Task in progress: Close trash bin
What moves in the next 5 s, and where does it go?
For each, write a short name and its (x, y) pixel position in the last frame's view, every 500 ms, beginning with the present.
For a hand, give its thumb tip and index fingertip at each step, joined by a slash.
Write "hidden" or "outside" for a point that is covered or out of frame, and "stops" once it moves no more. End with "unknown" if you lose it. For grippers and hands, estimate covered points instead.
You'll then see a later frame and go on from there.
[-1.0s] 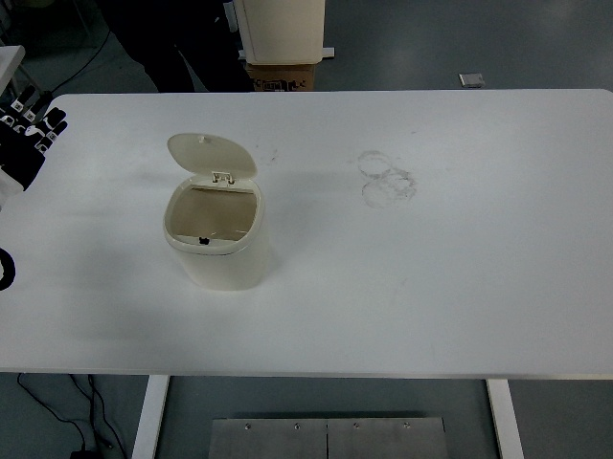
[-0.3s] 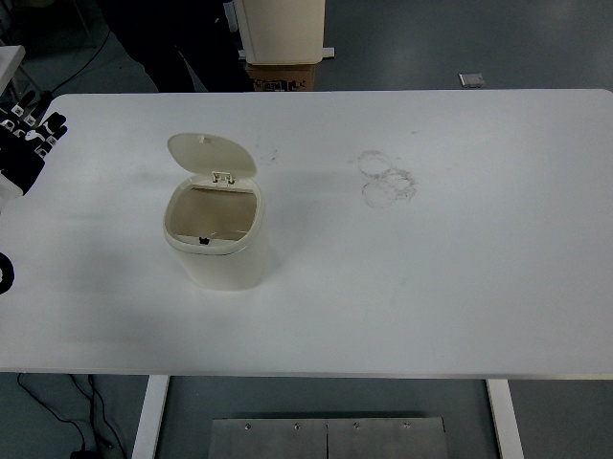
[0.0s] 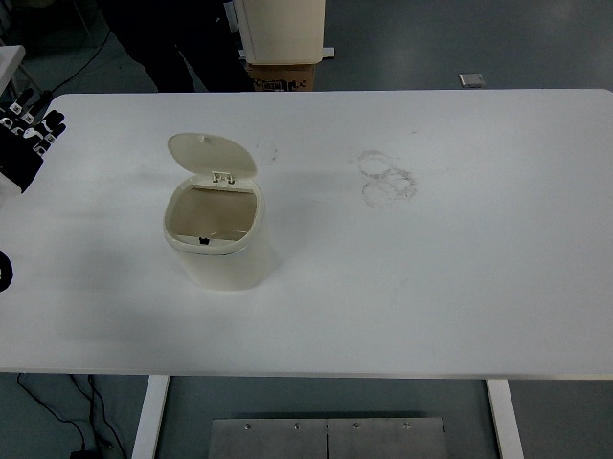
cream trash bin lid: (212, 156) (212, 156) (212, 156) (212, 156) (212, 156) (212, 156) (212, 156) (212, 157) (209, 173) (211, 196) (213, 206)
black and white robot hand: (63, 115)/(65, 125) (59, 108)/(60, 119) (117, 84)/(111, 67) (162, 98)/(167, 81) (180, 121)/(187, 96) (176, 139)/(185, 110) (192, 163)/(202, 128) (191, 180)/(216, 133) (191, 209)/(210, 165) (192, 241)/(211, 197) (186, 262)/(206, 216)

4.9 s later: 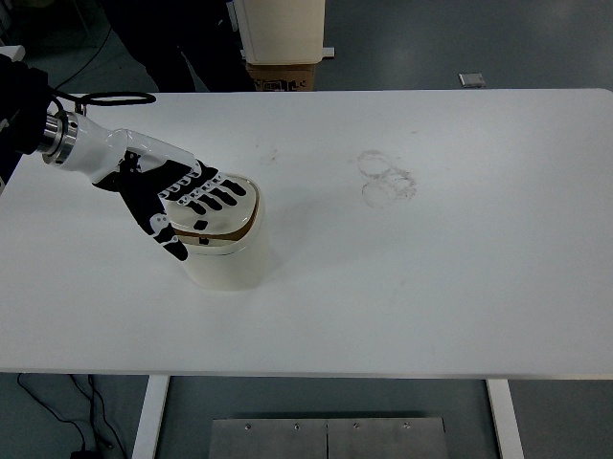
black and white robot hand: (185, 258)/(205, 212) (188, 275)/(210, 230) (191, 220)/(208, 178) (182, 150)/(193, 119) (145, 80)/(153, 70) (121, 65)/(119, 52) (79, 96)/(75, 105) (77, 106)/(80, 123) (63, 109)/(71, 128) (57, 121)/(64, 142) (65, 125)/(73, 145)

